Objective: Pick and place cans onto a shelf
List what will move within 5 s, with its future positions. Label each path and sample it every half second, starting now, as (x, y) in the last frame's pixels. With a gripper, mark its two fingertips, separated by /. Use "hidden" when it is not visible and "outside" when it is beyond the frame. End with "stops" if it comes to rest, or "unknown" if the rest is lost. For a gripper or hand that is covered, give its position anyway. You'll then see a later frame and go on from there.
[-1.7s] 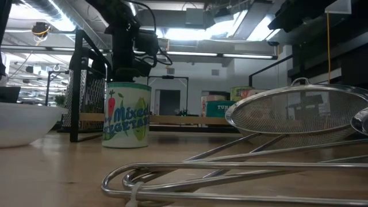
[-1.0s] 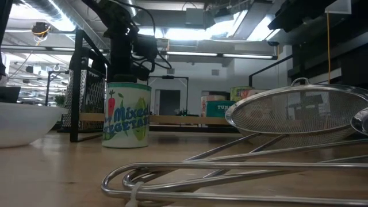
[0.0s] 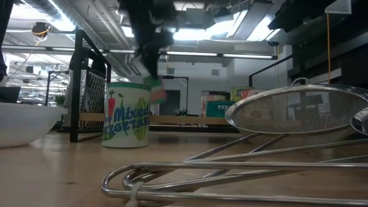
green chicken soup can: (153, 90) (178, 59) (187, 56) (177, 83) (173, 96) (173, 98) stops
robot's left gripper: (158, 78)/(158, 78) (183, 38)/(183, 38) (185, 35)/(185, 35) (177, 71)/(177, 71) (177, 82)/(177, 82) (179, 87)/(180, 87) (183, 87)/(185, 86) (185, 82)/(188, 80) (189, 54)/(191, 50) (159, 25)/(158, 17) (151, 37)/(150, 31)

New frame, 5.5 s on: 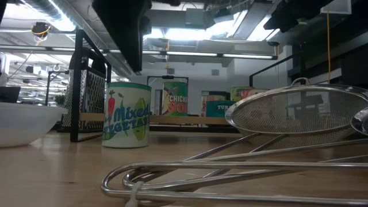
mixed vegetables can: (127, 115) (127, 115) (142, 102) (173, 67) (148, 66) (134, 87) (134, 90) (134, 93) (134, 95) stops
robot's left gripper: (139, 69)/(137, 66) (129, 91)/(125, 91) (137, 85)/(137, 84) (179, 33)/(179, 33) (151, 49)/(151, 49) (141, 76)/(141, 76) (146, 85)/(145, 85) (141, 67)/(141, 67) (138, 81)/(138, 81) stops

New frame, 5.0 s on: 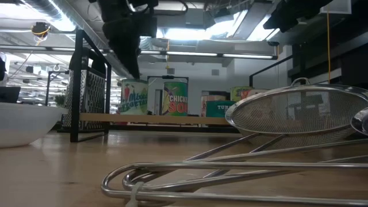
pink and blue corn can: hidden hidden hidden hidden hidden hidden hidden hidden (18, 83) (108, 79) (178, 80)
robot's left gripper: (140, 78)/(139, 77) (151, 32)/(151, 27) outside outside outside outside outside outside outside (196, 8)/(196, 8) (173, 70)/(173, 70)

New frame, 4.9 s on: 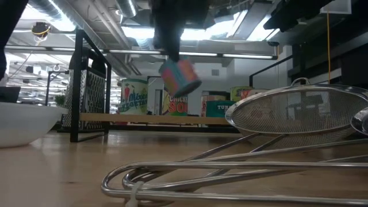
pink and blue corn can: (180, 76) (171, 96) (173, 97) (178, 97) (182, 98) (183, 101) stops
robot's left gripper: (177, 61)/(177, 61) (169, 84)/(169, 84) (171, 84)/(171, 84) (175, 84)/(175, 84) (180, 84)/(180, 83) (179, 85)/(180, 84) (180, 85)/(181, 84) (155, 34)/(156, 27) outside outside outside

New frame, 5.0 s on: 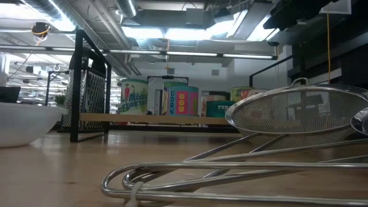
sliced carrots can: hidden hidden hidden hidden hidden (134, 59) (143, 76) (133, 91) (130, 97) stops
robot's left gripper: outside outside outside outside outside outside (147, 60)/(147, 60) (135, 83)/(135, 83) (135, 89)/(135, 89) (138, 89)/(138, 89) (137, 90)/(138, 90)

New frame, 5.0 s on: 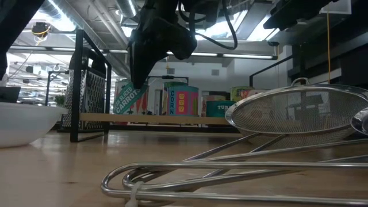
robot's left gripper: (137, 90)/(138, 90) (137, 89)/(139, 89) (139, 84)/(141, 84) (142, 36)/(143, 35) outside (106, 20)/(105, 18) (110, 29)/(108, 28) (101, 43)/(99, 42) (99, 53)/(97, 52) stops
robot's right gripper: (270, 24)/(264, 28) (270, 24)/(264, 28) (270, 24)/(264, 28) (270, 24)/(264, 28) (272, 27)/(266, 31) (272, 27)/(266, 31) (272, 27)/(266, 31) (272, 27)/(266, 31) (272, 27)/(266, 31) (275, 9)/(269, 14) (304, 2)/(297, 7)

